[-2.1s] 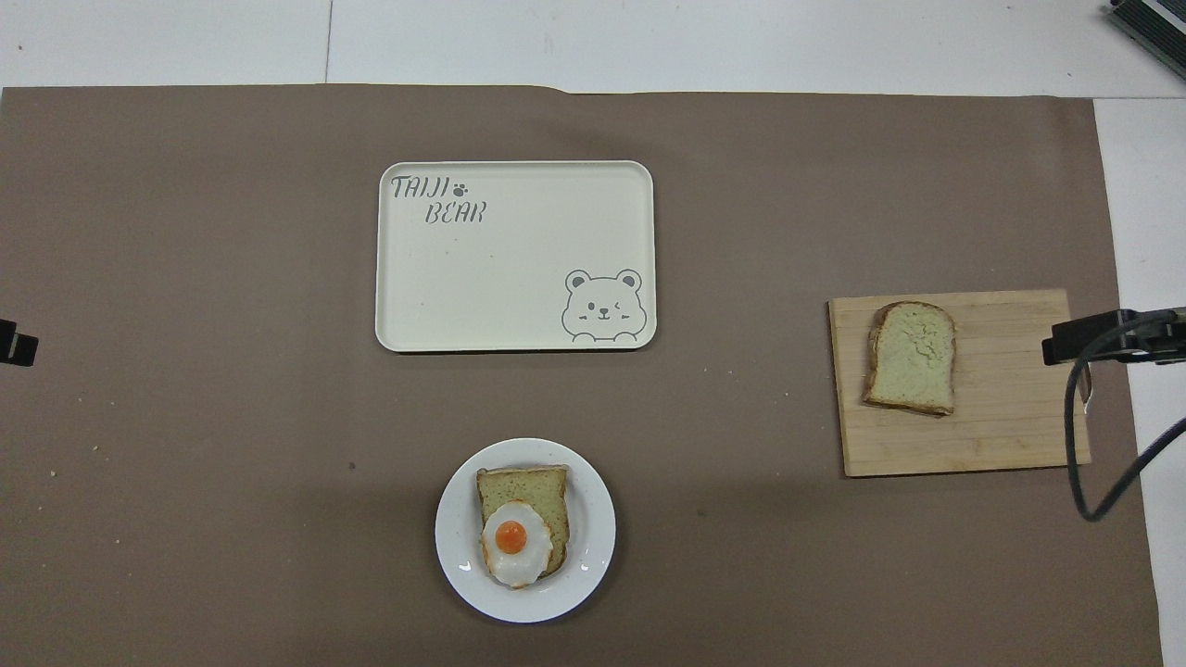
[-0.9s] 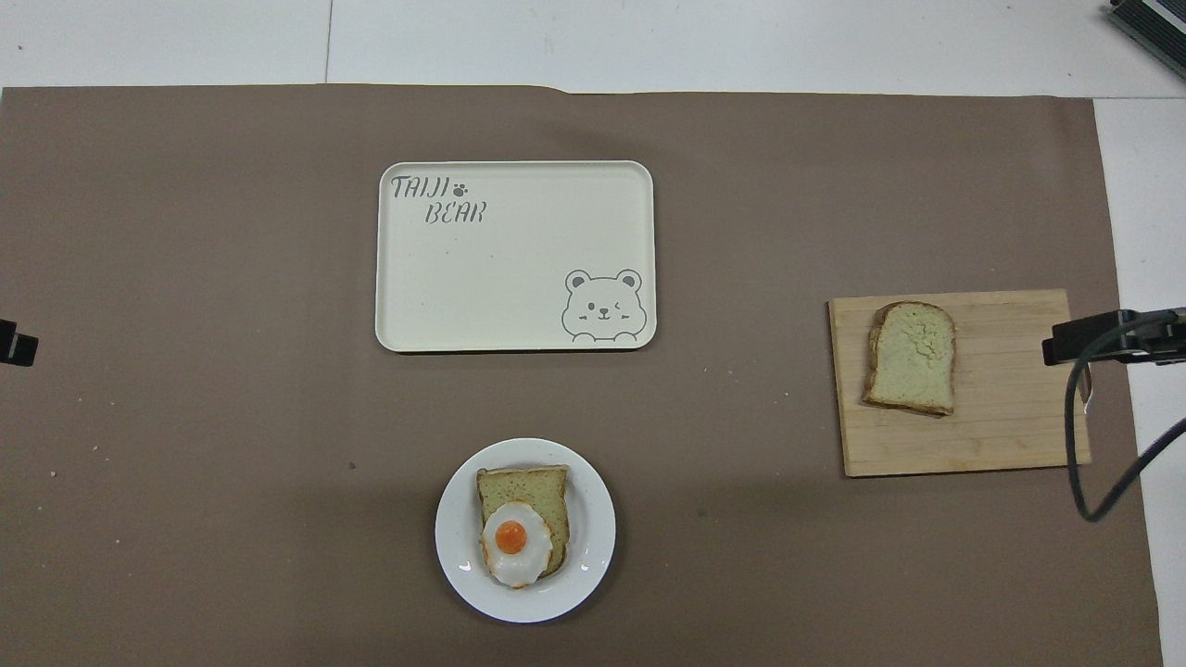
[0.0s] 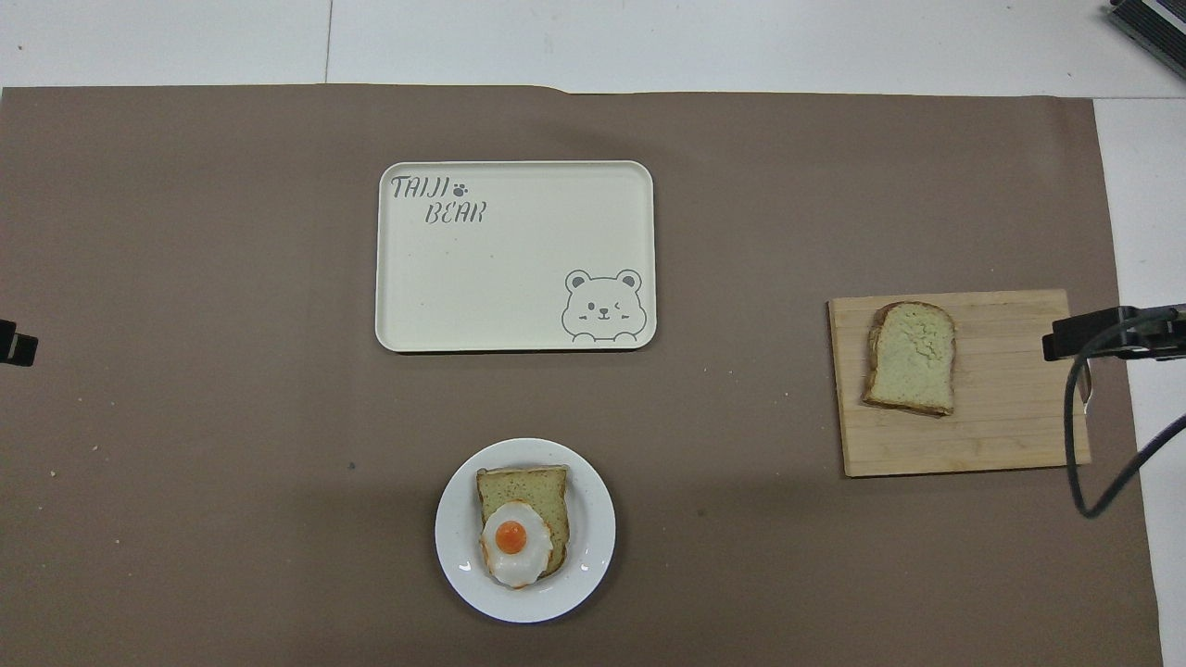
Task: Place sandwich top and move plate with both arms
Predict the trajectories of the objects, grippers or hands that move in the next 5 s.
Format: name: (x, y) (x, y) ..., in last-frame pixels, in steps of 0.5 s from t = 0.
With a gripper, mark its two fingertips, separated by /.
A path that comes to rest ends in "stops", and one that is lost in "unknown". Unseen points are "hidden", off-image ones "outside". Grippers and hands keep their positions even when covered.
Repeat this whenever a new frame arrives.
right gripper: (1053, 337)/(1043, 348) (1053, 335)/(1043, 346) (1053, 337)/(1042, 348) (1053, 337)/(1041, 348) (1053, 337)/(1041, 348) (1053, 337)/(1041, 348) (1051, 334)/(1041, 345) (1040, 315)/(1031, 326) (1013, 286)/(1005, 296) (984, 271)/(977, 280) (954, 275)/(947, 284)

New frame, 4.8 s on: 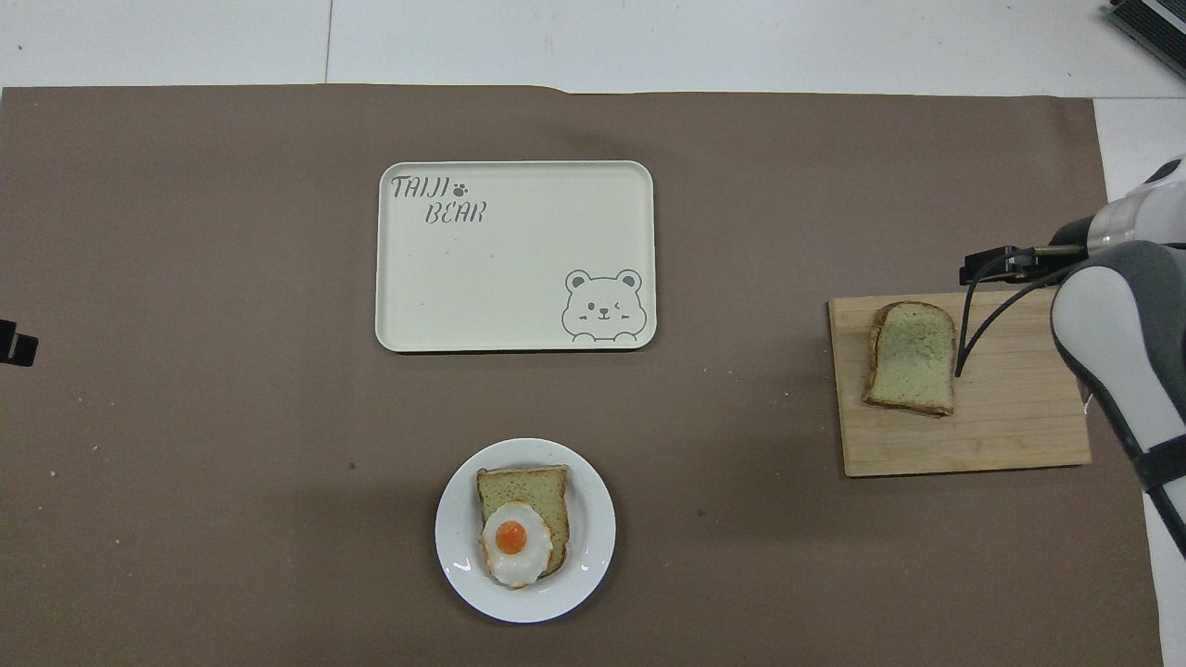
plain bread slice: (910, 358) (910, 358) (910, 358) (910, 358) (910, 357) (911, 354) (918, 345) (906, 363) (799, 389) (667, 419) (555, 457)
right gripper: (967, 267)/(960, 276) (932, 290)/(925, 299) (923, 319)/(916, 326) (927, 328)/(920, 333) (929, 328)/(925, 331) (932, 325)/(930, 326) (942, 315)/(940, 317) (928, 329)/(926, 331) (819, 348)/(817, 351) (682, 372)/(680, 376) (558, 415)/(556, 418)

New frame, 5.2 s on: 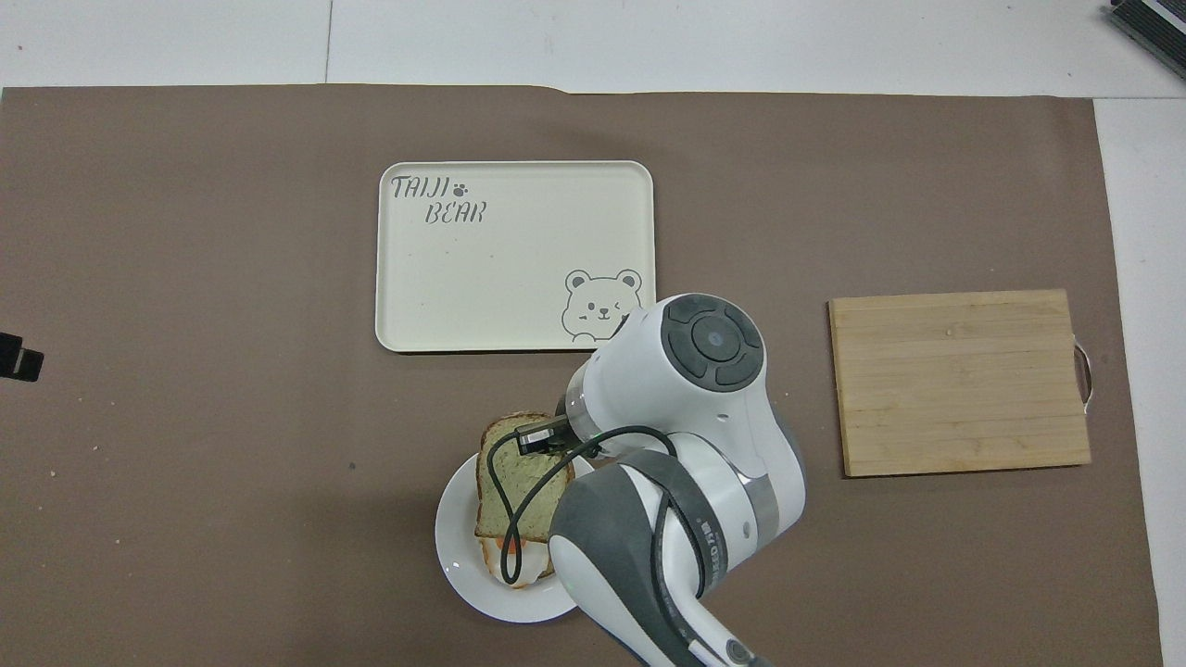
left gripper: (20, 352)/(41, 367) (20, 355)/(41, 370) (20, 357)/(41, 372) (20, 358)/(41, 372) (26, 369)/(47, 382) (49, 388)/(72, 399) (176, 430)/(202, 434) (289, 457)/(313, 457) (340, 485)/(363, 485) (380, 500)/(401, 500) (424, 505)/(443, 504)
right gripper: (519, 441)/(517, 443) (515, 454)/(513, 456) (515, 459)/(513, 463) (512, 451)/(512, 458) (561, 404)/(559, 413) (660, 332)/(654, 341) (746, 303)/(742, 312) (861, 272)/(857, 281) (965, 271)/(957, 279) (1078, 281)/(1064, 289) (1128, 303)/(1111, 313)

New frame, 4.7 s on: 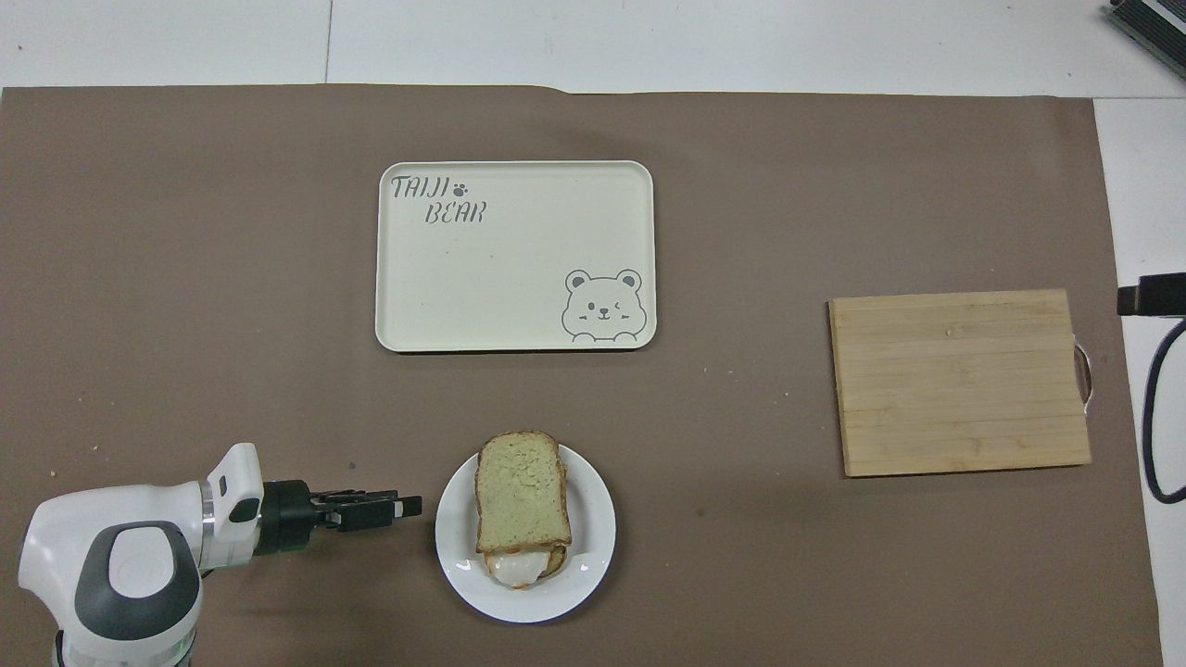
plain bread slice: (523, 493) (523, 493) (529, 487) (530, 468) (517, 394) (495, 290) (475, 204) (513, 196) stops
white plate with toast and fried egg: (524, 530) (525, 530) (531, 529) (530, 514) (510, 442) (490, 338) (471, 251) (512, 241) stops
left gripper: (400, 506)/(421, 506) (447, 504)/(463, 502) (463, 505)/(469, 506) (467, 488)/(469, 491) (448, 410)/(450, 414) (425, 311)/(427, 315) (406, 228)/(408, 232) (448, 217)/(450, 220) (447, 208)/(456, 214) (432, 190)/(448, 194) (391, 176)/(409, 179)
right gripper: (1138, 293)/(1119, 300) (1119, 313)/(1102, 324) stops

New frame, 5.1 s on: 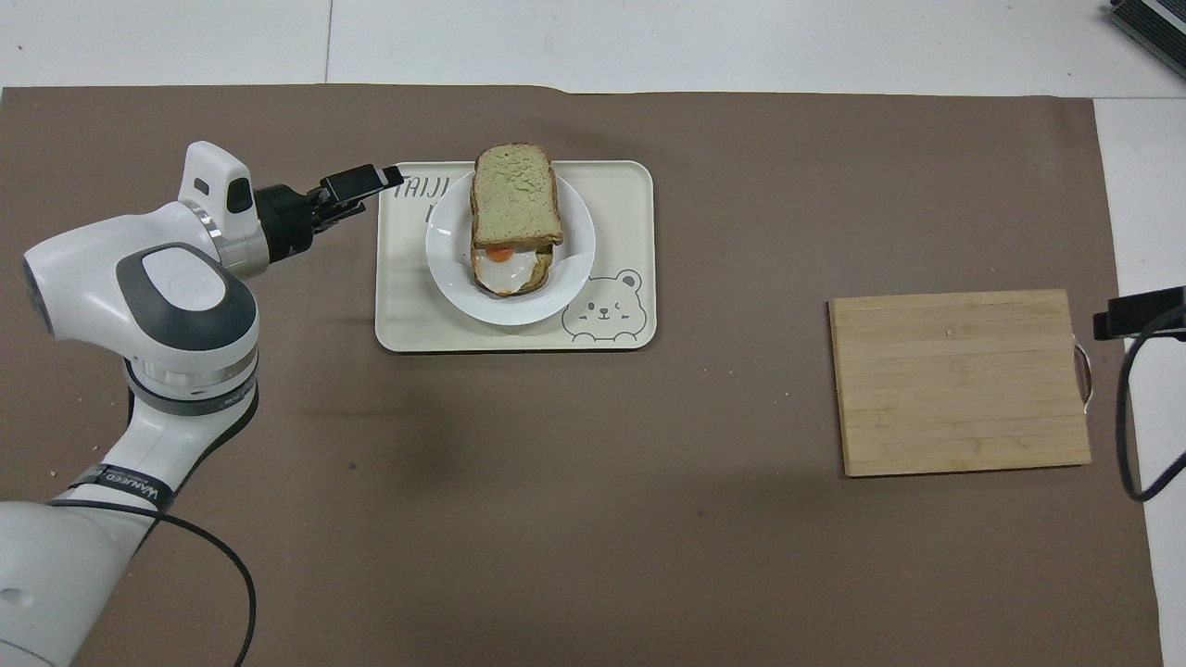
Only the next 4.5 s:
left gripper: (382, 174)/(400, 176) (274, 223)/(293, 226) (131, 261)/(148, 266) (25, 315)/(41, 322) (1, 345)/(19, 352) (0, 346)/(14, 354) (2, 345)/(17, 353) (13, 344)/(33, 354) (22, 345)/(43, 357) (24, 346)/(44, 359)

